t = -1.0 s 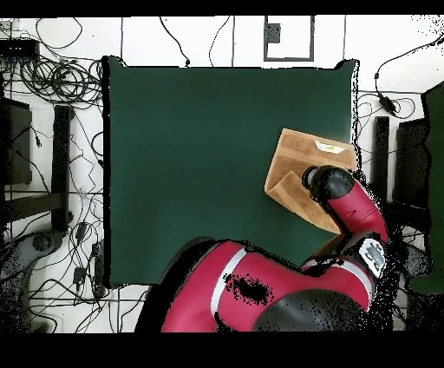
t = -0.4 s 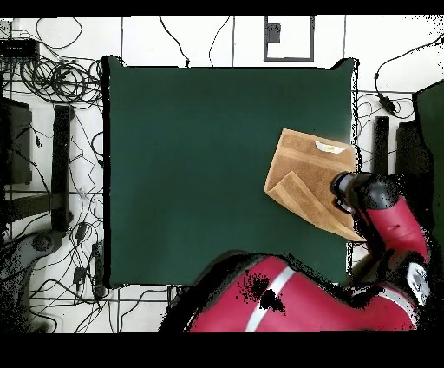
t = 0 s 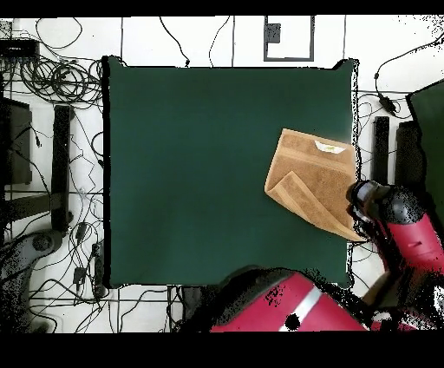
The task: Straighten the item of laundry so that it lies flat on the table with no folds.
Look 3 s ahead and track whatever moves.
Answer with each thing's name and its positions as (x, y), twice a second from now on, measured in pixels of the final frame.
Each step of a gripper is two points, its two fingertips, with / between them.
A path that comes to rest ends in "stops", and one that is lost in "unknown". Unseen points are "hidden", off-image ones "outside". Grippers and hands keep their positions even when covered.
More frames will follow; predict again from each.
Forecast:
gripper: (369, 200)/(359, 211) (378, 215)/(367, 224) (377, 230)/(365, 238) (373, 247)/(363, 256) (388, 287)/(378, 295) (402, 319)/(392, 326) (430, 353)/(418, 359)

